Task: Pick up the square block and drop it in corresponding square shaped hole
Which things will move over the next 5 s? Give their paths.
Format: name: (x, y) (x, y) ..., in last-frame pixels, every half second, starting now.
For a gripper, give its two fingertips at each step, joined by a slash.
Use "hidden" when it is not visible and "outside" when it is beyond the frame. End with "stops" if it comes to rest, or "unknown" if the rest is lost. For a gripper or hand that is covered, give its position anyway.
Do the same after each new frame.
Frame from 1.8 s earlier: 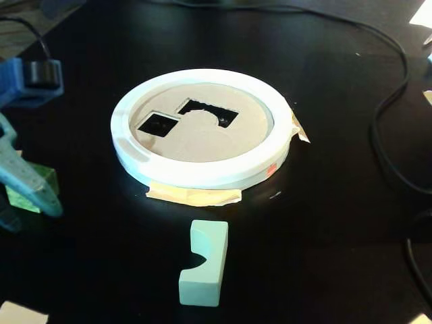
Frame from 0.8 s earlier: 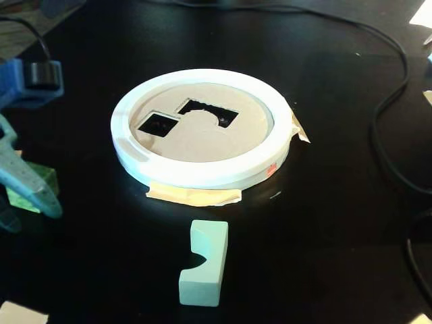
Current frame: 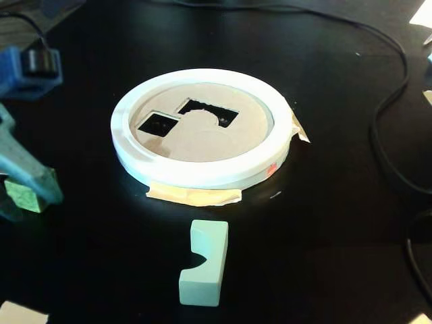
green cube block: (32, 187) (32, 187) (32, 187) (32, 187) (32, 187) (32, 187) (29, 186) (24, 183) (28, 173) (69, 129) (108, 95)
gripper: (19, 214)/(75, 205) outside/(60, 169) outside/(76, 177) outside/(49, 206) (8, 151)/(78, 195) (11, 155)/(81, 198) (6, 161)/(70, 202) (8, 168)/(40, 189) (9, 167)/(40, 187) (47, 118)/(79, 132) (94, 86)/(131, 95)

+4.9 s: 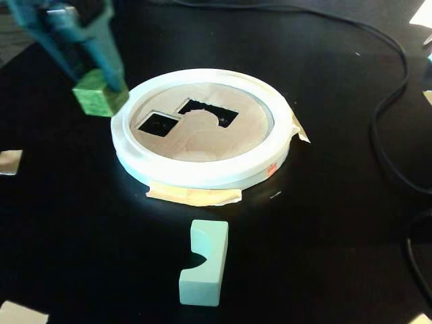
green cube block: (101, 93) (135, 104) (152, 112) (156, 117) (157, 117) (157, 117) (157, 117) (158, 122) stops
gripper: (85, 88)/(121, 98) (120, 100)/(157, 109) (137, 100)/(174, 107) (136, 108)/(197, 121) (129, 88)/(217, 102) (133, 73)/(222, 83) (140, 85)/(228, 97) (140, 113)/(228, 131) (148, 111)/(236, 126) (123, 82)/(216, 97) (42, 112)/(131, 139)

